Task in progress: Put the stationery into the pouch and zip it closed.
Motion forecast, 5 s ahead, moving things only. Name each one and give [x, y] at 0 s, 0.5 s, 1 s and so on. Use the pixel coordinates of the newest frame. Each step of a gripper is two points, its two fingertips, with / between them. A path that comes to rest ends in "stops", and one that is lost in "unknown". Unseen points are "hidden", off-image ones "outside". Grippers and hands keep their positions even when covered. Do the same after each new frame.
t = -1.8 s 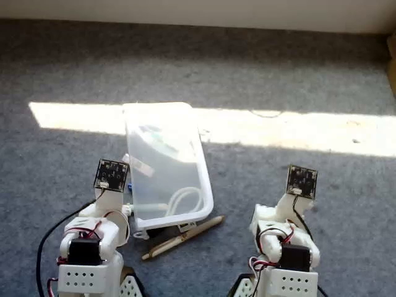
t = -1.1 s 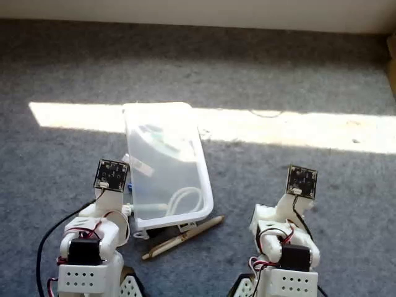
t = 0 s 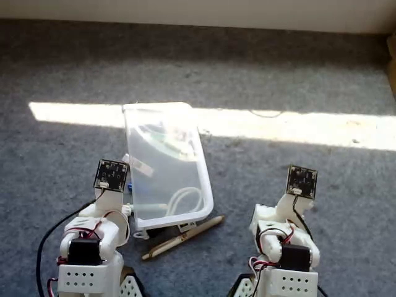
translucent white zipper pouch: [167, 165] [167, 165] [167, 165] [167, 165] [167, 165] [167, 165] [167, 165] [167, 165] [167, 165] [166, 159] [164, 152]
right gripper: [267, 213]/[273, 215] [267, 213]/[273, 215] [267, 213]/[273, 215] [269, 203]/[274, 203] [270, 193]/[276, 192] [266, 183]/[272, 183] [245, 183]/[251, 182] [224, 193]/[239, 185] [205, 205]/[230, 189] [196, 209]/[231, 187] [202, 203]/[243, 178]

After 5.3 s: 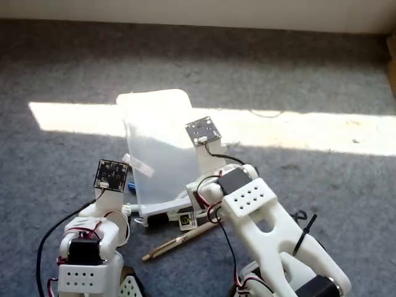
translucent white zipper pouch: [164, 152] [164, 152] [164, 152] [164, 152] [158, 147] [144, 143] [134, 144] stops
right gripper: [206, 202]/[247, 177] [191, 211]/[228, 186] [197, 213]/[236, 188] [195, 212]/[226, 195] [194, 201]/[219, 189] [191, 190]/[221, 177] [188, 195]/[225, 174] [191, 208]/[225, 186] [197, 210]/[219, 197] [202, 205]/[214, 198] [209, 198]/[216, 194]

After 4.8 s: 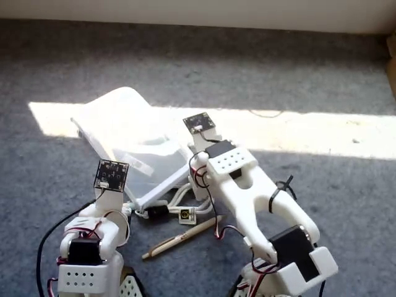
translucent white zipper pouch: [133, 144] [132, 144] [128, 144] [120, 145] [120, 145] [120, 145] [120, 145] [120, 147] [120, 149] [118, 150] [113, 144]
right gripper: [206, 200]/[213, 196] [213, 196]/[220, 192] [240, 174]/[248, 172] [250, 190]/[274, 182] [223, 189]/[251, 174] [209, 192]/[234, 176] [195, 195]/[216, 178] [192, 198]/[209, 184] [193, 202]/[204, 192] [191, 197]/[198, 191] [179, 178]/[186, 173]

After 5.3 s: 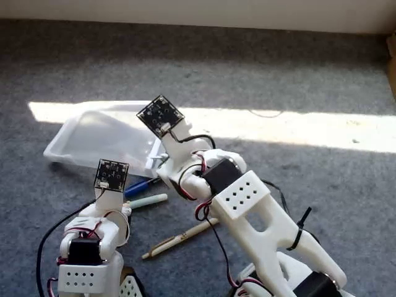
translucent white zipper pouch: [110, 136] [110, 135] [110, 135] [108, 130] [106, 128] [103, 131] [105, 131] [105, 133] [103, 137] [99, 138] [104, 137]
left gripper: [112, 212]/[118, 212] [111, 211]/[117, 212] [92, 194]/[98, 194] [80, 183]/[116, 179] [83, 176]/[137, 169] [89, 169]/[140, 160] [89, 170]/[139, 162] [91, 171]/[138, 164] [92, 172]/[139, 166] [87, 172]/[133, 165] [84, 173]/[115, 167]
right gripper: [166, 163]/[173, 158] [163, 159]/[170, 155] [163, 158]/[170, 154] [159, 150]/[165, 146] [153, 147]/[159, 143] [149, 152]/[155, 147] [143, 149]/[149, 144] [140, 151]/[146, 146] [137, 155]/[144, 150] [138, 158]/[144, 153] [140, 161]/[146, 157]

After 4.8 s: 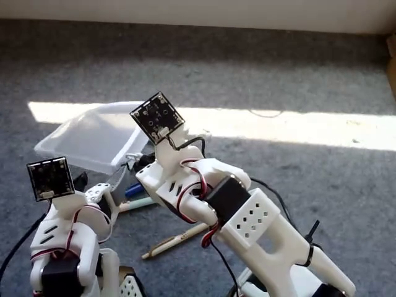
translucent white zipper pouch: [96, 136] [116, 137] [125, 138] [124, 138] [126, 139] [130, 140] [132, 141] [129, 142] [121, 141] [113, 141] [96, 147]
left gripper: [85, 172]/[126, 165] [82, 174]/[100, 170] [79, 174]/[88, 172] [76, 175]/[85, 172] [79, 174]/[86, 172] [84, 172]/[91, 172] [88, 169]/[94, 171] [83, 165]/[90, 166] [74, 158]/[82, 159] [66, 151]/[73, 151] [49, 151]/[56, 149]
right gripper: [137, 160]/[144, 155] [143, 163]/[149, 158] [154, 165]/[160, 160] [175, 159]/[181, 155] [187, 155]/[193, 151] [190, 155]/[196, 151] [192, 155]/[198, 150] [193, 154]/[199, 150] [197, 146]/[212, 139] [200, 139]/[224, 129] [202, 136]/[237, 125]

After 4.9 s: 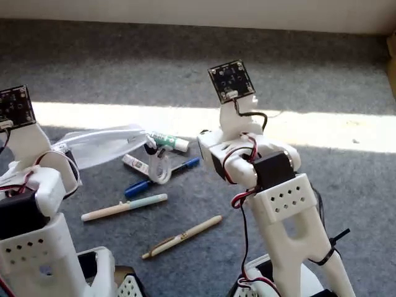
translucent white zipper pouch: [100, 147] [77, 148] [76, 148] [76, 148] [76, 148] [76, 148] [76, 148] [78, 147] [106, 127] [130, 119] [145, 124]
green and white glue stick: [168, 142] [168, 142] hidden hidden hidden hidden hidden [217, 147] [238, 155] [246, 168] [247, 176]
left gripper: [53, 150]/[61, 148] [31, 157]/[38, 154] [31, 157]/[38, 154] [31, 157]/[38, 154] [31, 157]/[38, 154] [31, 157]/[38, 154] [31, 158]/[39, 155] [34, 157]/[41, 154] [57, 139]/[64, 137] [79, 126]/[87, 125] [95, 124]/[103, 124]
right gripper: [202, 132]/[238, 122] [200, 153]/[235, 137] [162, 147]/[192, 129] [155, 156]/[183, 135] [155, 160]/[176, 140] [166, 155]/[177, 139] [181, 155]/[188, 141] [206, 154]/[212, 140] [231, 160]/[242, 149] [239, 173]/[252, 165] [241, 181]/[256, 175]

